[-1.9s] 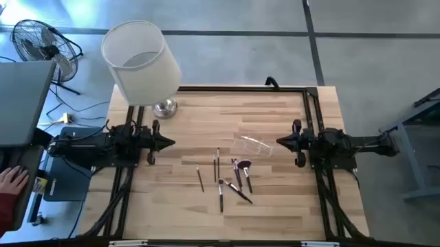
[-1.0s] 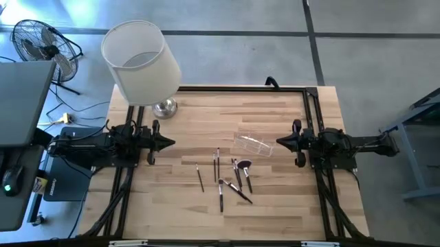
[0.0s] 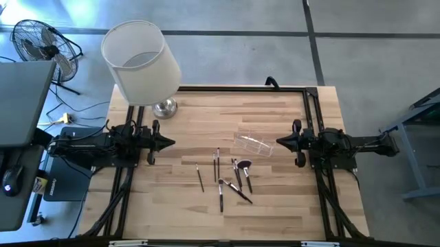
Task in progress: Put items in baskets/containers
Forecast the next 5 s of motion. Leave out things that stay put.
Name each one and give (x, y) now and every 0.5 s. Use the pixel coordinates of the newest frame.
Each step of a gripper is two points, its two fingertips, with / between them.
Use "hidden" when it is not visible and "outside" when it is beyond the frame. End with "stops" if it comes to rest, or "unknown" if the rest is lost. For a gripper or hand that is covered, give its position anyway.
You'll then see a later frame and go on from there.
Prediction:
robot's left gripper: (175, 144)/(175, 144) (175, 144)/(175, 144) (175, 141)/(175, 141) (183, 141)/(183, 141) (196, 161)/(196, 161) (190, 165)/(190, 165) (194, 160)/(199, 162) (208, 163)/(213, 164) (211, 156)/(216, 157) stops

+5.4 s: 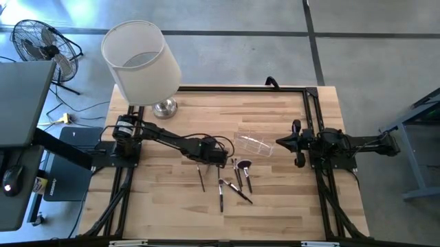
slim silver-tipped makeup brush: (201, 177) (199, 178) (199, 178) (202, 177) (204, 177) (204, 176) (204, 176) (201, 177) (185, 182) (166, 191) (153, 198)
robot's left gripper: (210, 157)/(211, 157) (213, 156)/(213, 156) (217, 151)/(217, 151) (217, 153)/(217, 153) (215, 150)/(217, 151) (213, 152)/(216, 154) (213, 148)/(216, 150) (214, 150)/(217, 152) (215, 151)/(215, 151) (215, 147)/(215, 147) (222, 140)/(223, 140)

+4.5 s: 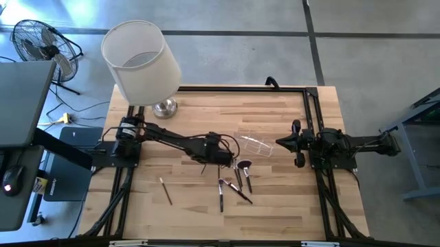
thin black makeup brush: (207, 161) hidden (245, 138) (245, 129) (245, 128) (244, 130) (243, 131) (242, 132) (243, 134) stops
slim silver-tipped makeup brush: (166, 191) (153, 198) (143, 204) (139, 208) stops
robot's left gripper: (215, 147)/(215, 147) (222, 140)/(223, 140) (242, 130)/(242, 130) (246, 118)/(246, 118) (248, 124)/(248, 124) (246, 125)/(246, 125) (244, 126)/(244, 126) (243, 126)/(243, 126) (242, 125)/(244, 128) (247, 119)/(249, 124) (249, 129)/(252, 134)

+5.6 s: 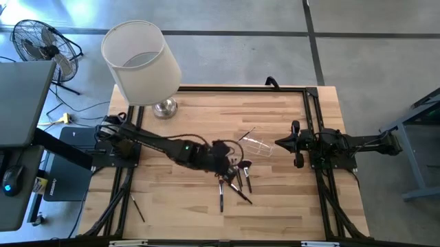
fan makeup brush: (247, 174) (247, 174) (247, 174) (247, 174) (247, 174) (247, 174) (247, 174) (247, 174) (248, 173) (249, 162) (248, 138)
robot's left gripper: (229, 163)/(229, 163) (208, 173)/(208, 173) (185, 167)/(185, 167) (181, 168)/(181, 168) (179, 169)/(179, 169) (180, 168)/(180, 168) (181, 168)/(181, 168) (181, 168)/(181, 168) (181, 168)/(181, 168) (183, 167)/(183, 167) (185, 164)/(185, 164)
robot's right gripper: (275, 142)/(275, 142) (277, 136)/(277, 136) (264, 136)/(264, 136) (245, 164)/(245, 164) (251, 170)/(251, 170) (248, 174)/(250, 173) (242, 169)/(247, 166) (244, 173)/(249, 171) (245, 173)/(246, 172) (243, 163)/(244, 162) (253, 134)/(253, 134)

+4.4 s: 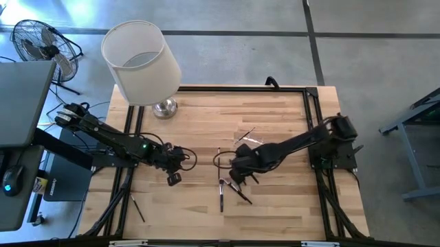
long thin makeup brush: (219, 163) (219, 163) (219, 163) (193, 169) (187, 170) stops
fan makeup brush: (248, 169) (251, 136) (236, 148) (234, 158) (234, 158) (234, 158) (234, 158) (232, 158) (225, 158) (213, 157) (215, 144)
robot's left gripper: (182, 168)/(182, 168) (185, 164)/(185, 164) (187, 164)/(187, 164) (196, 158)/(196, 158) (197, 156)/(198, 159) (216, 147)/(218, 155) (229, 153)/(230, 161) (223, 156)/(223, 160) (215, 161)/(215, 162) (203, 162)/(203, 163) (212, 151)/(213, 152)
robot's right gripper: (243, 167)/(244, 166) (254, 137)/(254, 137) (264, 126)/(264, 126) (252, 135)/(252, 135) (264, 149)/(264, 149) (288, 162)/(288, 162) (288, 167)/(288, 167) (286, 166)/(286, 166) (285, 166)/(285, 166) (284, 165)/(284, 165) (276, 158)/(276, 158)

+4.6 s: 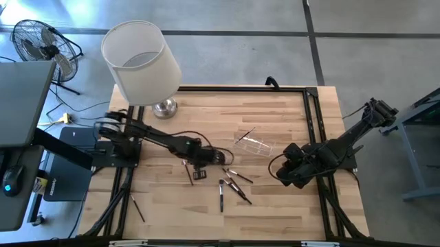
fan makeup brush: (210, 157) (216, 141) (223, 125) (226, 115) (225, 115) (227, 117) (228, 119) (230, 123) (243, 127) (260, 130) (261, 132)
robot's left gripper: (202, 161)/(203, 162) (216, 146)/(217, 147) (220, 125)/(221, 126) (221, 124)/(222, 125) (221, 124)/(222, 125) (222, 126)/(223, 127) (223, 128)/(224, 130) (222, 128)/(226, 133) (205, 123)/(210, 127) (198, 135)/(203, 139) (199, 138)/(203, 142)
robot's right gripper: (283, 165)/(283, 165) (273, 155)/(273, 155) (252, 138)/(252, 137) (230, 130)/(233, 124) (225, 117)/(230, 112) (226, 111)/(229, 108) (226, 111)/(226, 111) (226, 113)/(226, 112) (242, 116)/(243, 115) (258, 122)/(258, 121) (262, 122)/(262, 122)

